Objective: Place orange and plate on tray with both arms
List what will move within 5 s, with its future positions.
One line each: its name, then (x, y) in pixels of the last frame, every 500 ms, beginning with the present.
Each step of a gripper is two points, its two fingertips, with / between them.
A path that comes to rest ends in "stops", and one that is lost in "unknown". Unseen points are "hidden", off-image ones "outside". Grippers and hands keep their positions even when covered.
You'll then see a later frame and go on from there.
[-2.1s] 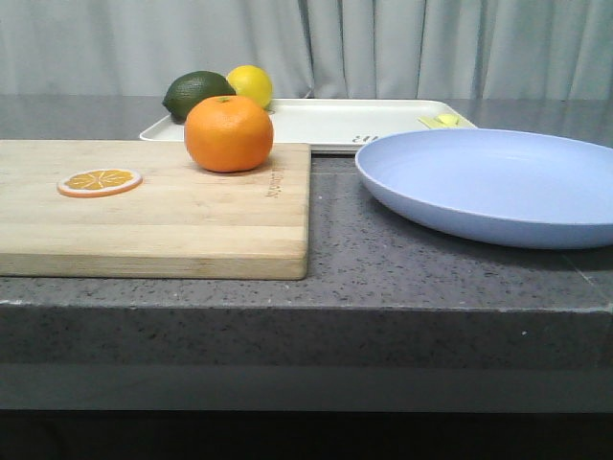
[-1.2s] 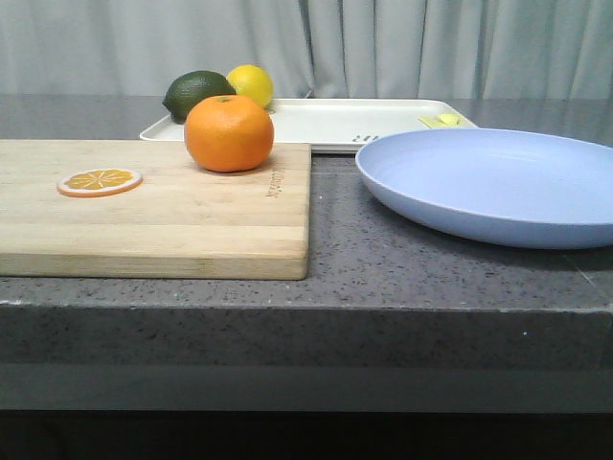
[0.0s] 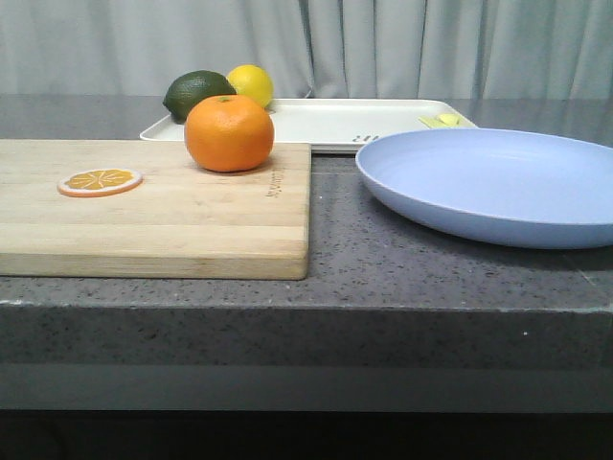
orange: (229, 133) (229, 133) (229, 133) (229, 133) (229, 133) (254, 125) (401, 92) (505, 154) (509, 157) stops
left gripper: outside outside outside (142, 74)/(236, 79) (199, 125)/(283, 133) (224, 134)/(307, 147) (368, 101)/(461, 114) (466, 155)/(568, 173) outside outside outside

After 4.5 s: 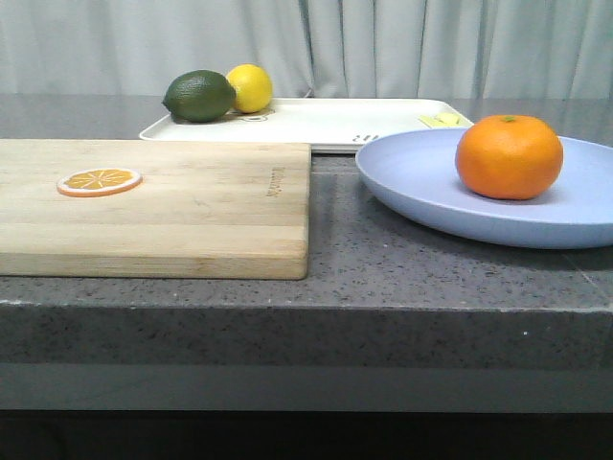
orange: (510, 157) (510, 157) (510, 157) (510, 157) (510, 157) (510, 157) (493, 143) (455, 112) (417, 80) (380, 81) (352, 96)
light blue plate: (511, 187) (511, 187) (511, 187) (511, 187) (511, 187) (511, 187) (495, 172) (456, 138) (418, 105) (380, 101) (351, 112)
right gripper: outside outside outside outside outside outside outside outside (502, 99)/(514, 112) (470, 105)/(481, 117) (431, 111)/(440, 122)

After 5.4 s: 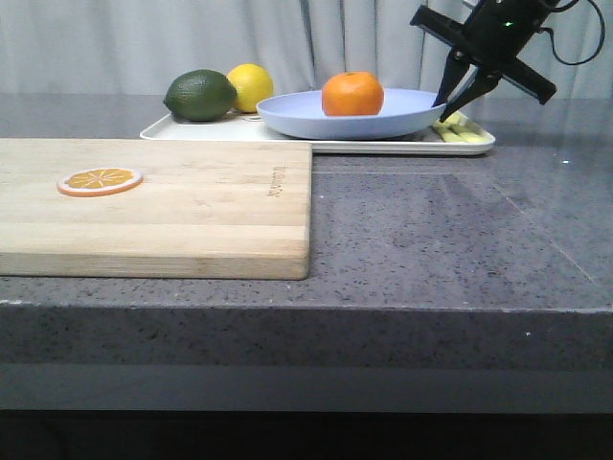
right gripper: (432, 109)/(441, 121) (419, 77)/(453, 95) outside outside outside outside outside outside outside outside outside

